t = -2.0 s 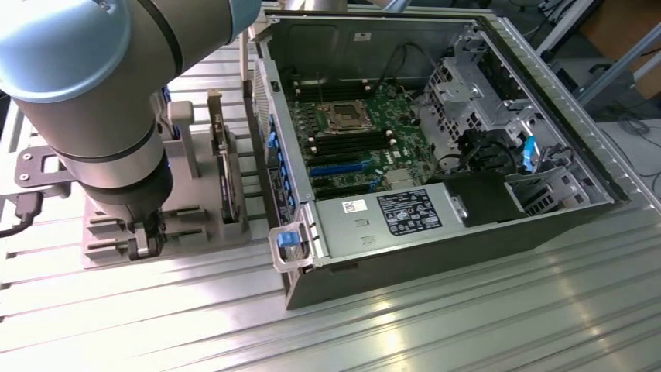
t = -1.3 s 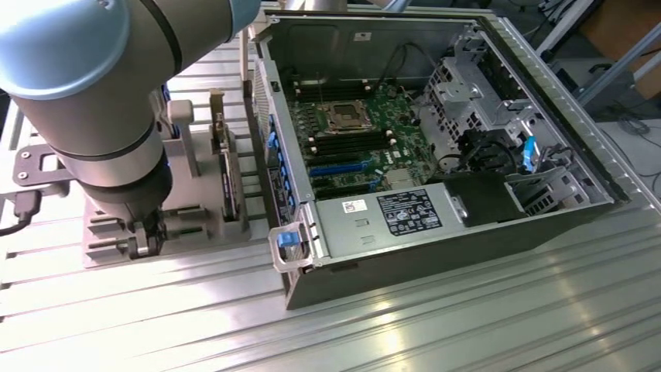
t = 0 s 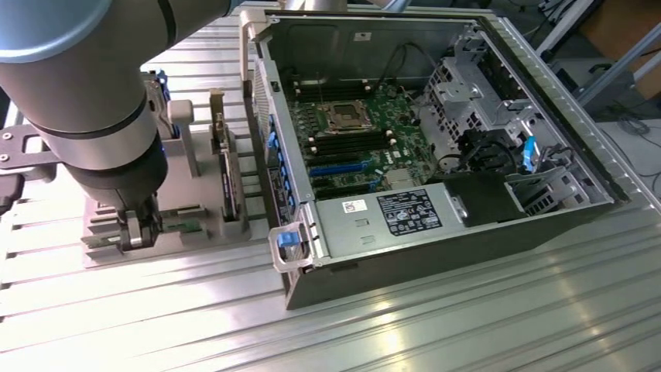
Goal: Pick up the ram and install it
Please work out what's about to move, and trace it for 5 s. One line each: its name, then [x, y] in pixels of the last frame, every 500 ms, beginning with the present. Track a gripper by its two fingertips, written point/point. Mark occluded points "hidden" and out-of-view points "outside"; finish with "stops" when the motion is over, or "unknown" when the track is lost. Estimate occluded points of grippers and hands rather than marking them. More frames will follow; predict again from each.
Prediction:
green RAM stick: [142, 232] [140, 230] [139, 229] [137, 226] [136, 225] [135, 223] [134, 222] [132, 219] [130, 217] [129, 214] [126, 211]
gripper: [149, 218]/[149, 220] [147, 216]/[147, 218] [146, 215]/[146, 216] [145, 213]/[145, 214] [144, 211]/[145, 213] [143, 209]/[143, 210] [142, 207]/[142, 209] [140, 204]/[141, 206] [139, 201]/[139, 203] [138, 199]/[138, 201] [136, 196]/[136, 198]

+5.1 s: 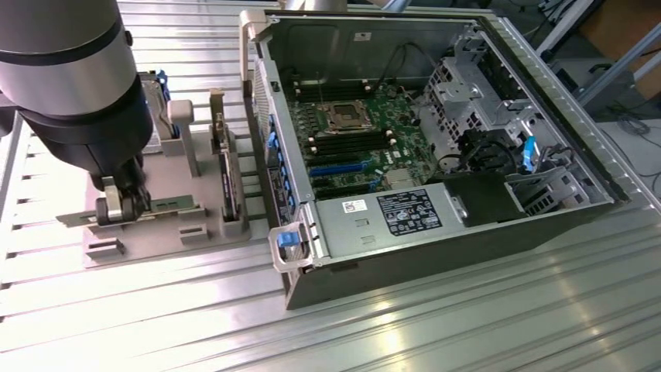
green RAM stick: [126, 211] [125, 210] [124, 208] [121, 204] [119, 201] [116, 196] [111, 189] [106, 183] [101, 175] [94, 165] [87, 153]
gripper: [136, 196]/[136, 198] [135, 195]/[136, 197] [135, 194]/[135, 196] [132, 190]/[133, 192] [130, 185]/[130, 187] [127, 181]/[127, 183] [123, 173]/[123, 175] [119, 166]/[119, 168] [115, 159]/[115, 161] [110, 149]/[110, 151] [103, 137]/[103, 139]

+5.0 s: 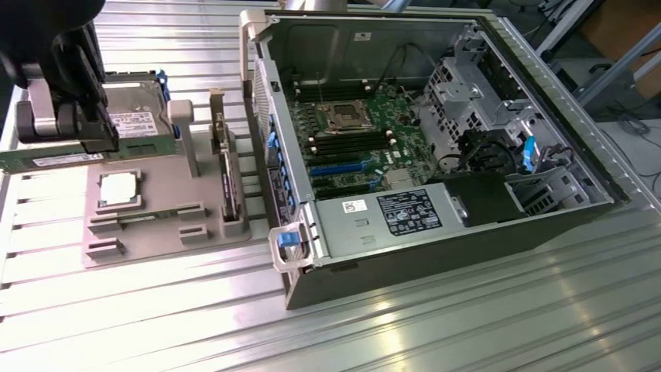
green RAM stick: [87, 153] [89, 152] [105, 151] [121, 150] [136, 149] [149, 148] [162, 148] [175, 147] [190, 146] [208, 145] [225, 145]
gripper: [103, 137]/[103, 139] [103, 135]/[103, 137] [119, 134]/[119, 136] [139, 133]/[140, 135] [151, 133]/[152, 135] [165, 132]/[165, 134] [181, 132]/[181, 134] [194, 131]/[195, 133] [209, 131]/[210, 133] [227, 130]/[228, 132] [242, 129]/[243, 131]

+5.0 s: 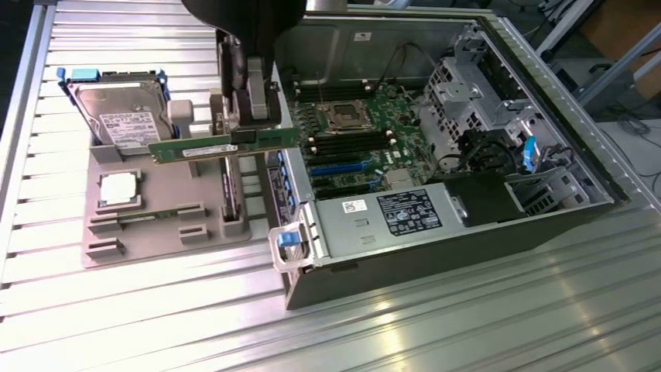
green RAM stick: [225, 145] [241, 144] [253, 143] [264, 143] [278, 142] [292, 141] [306, 140] [320, 139] [337, 139] [353, 138] [370, 137]
gripper: [242, 129]/[243, 131] [256, 129]/[257, 131] [265, 128]/[265, 130] [278, 128]/[279, 130] [291, 128]/[291, 130] [303, 127]/[303, 129] [317, 127]/[317, 128] [332, 126]/[333, 128] [353, 125]/[354, 126] [368, 124]/[369, 125] [383, 123]/[383, 124]

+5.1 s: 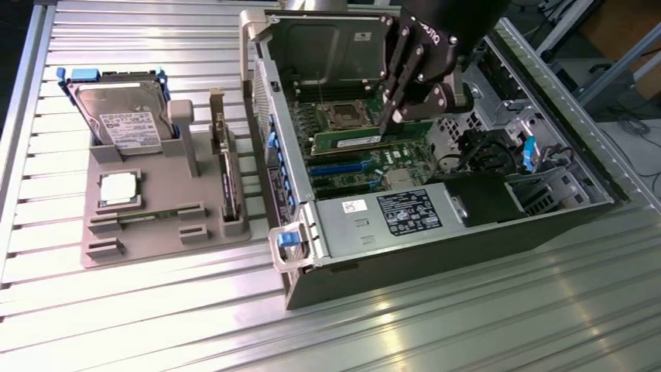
green RAM stick: [373, 136] [383, 136] [396, 135] [407, 134] [419, 134] [432, 133] [444, 132] [457, 132] [466, 131] [474, 130] [482, 129]
gripper: [387, 123]/[387, 124] [397, 122]/[398, 124] [410, 121]/[411, 123] [420, 121]/[421, 122] [434, 120]/[435, 121] [448, 119]/[449, 120] [463, 118]/[464, 119] [472, 117]/[473, 119] [482, 116]/[483, 118] [490, 116]/[491, 117] [497, 115]/[498, 117]

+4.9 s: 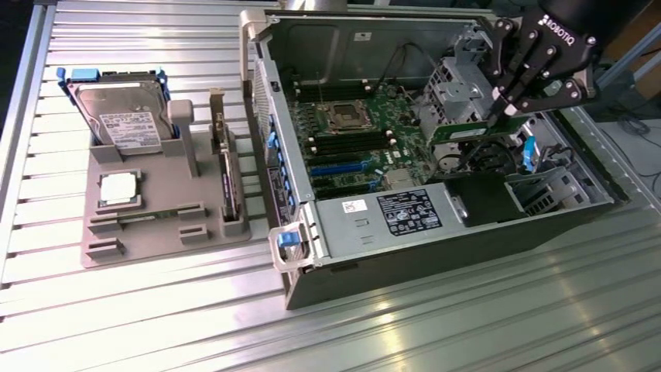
green RAM stick: [480, 129] [488, 128] [498, 128] [509, 127] [517, 127] [526, 127] [534, 126] [540, 125] [548, 124] [554, 123] [558, 123]
gripper: [495, 116]/[496, 117] [505, 115]/[506, 116] [516, 114]/[517, 116] [527, 114]/[528, 115] [535, 113]/[536, 114] [545, 112]/[546, 114] [554, 112]/[555, 113] [561, 111]/[562, 113] [570, 111]/[571, 112] [577, 110]/[578, 112] [586, 110]/[587, 111]

